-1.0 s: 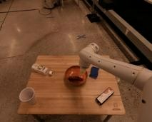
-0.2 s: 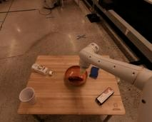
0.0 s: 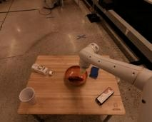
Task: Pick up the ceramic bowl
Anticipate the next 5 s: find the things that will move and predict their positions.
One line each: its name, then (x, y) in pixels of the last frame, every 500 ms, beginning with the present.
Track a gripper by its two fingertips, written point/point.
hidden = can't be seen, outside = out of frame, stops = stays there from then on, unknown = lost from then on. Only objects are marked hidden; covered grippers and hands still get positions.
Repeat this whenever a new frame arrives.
brown ceramic bowl: (76, 75) (76, 75) (76, 75) (76, 75) (76, 75) (76, 75) (77, 75) (78, 75) (79, 72) (78, 69) (74, 66)
dark red snack bar: (76, 79) (76, 79) (76, 79) (76, 79) (76, 79) (76, 79) (76, 79) (77, 78) (78, 74) (76, 70) (73, 68)
robot's right gripper: (80, 74)/(80, 63) (80, 74)/(80, 63) (80, 74)/(80, 63) (81, 75)/(80, 64) (88, 79)/(83, 68) (89, 81)/(83, 71) (87, 82)/(81, 73) (88, 83)/(83, 77) (84, 77)/(84, 76) (82, 75)/(82, 74) (79, 73)/(79, 72)

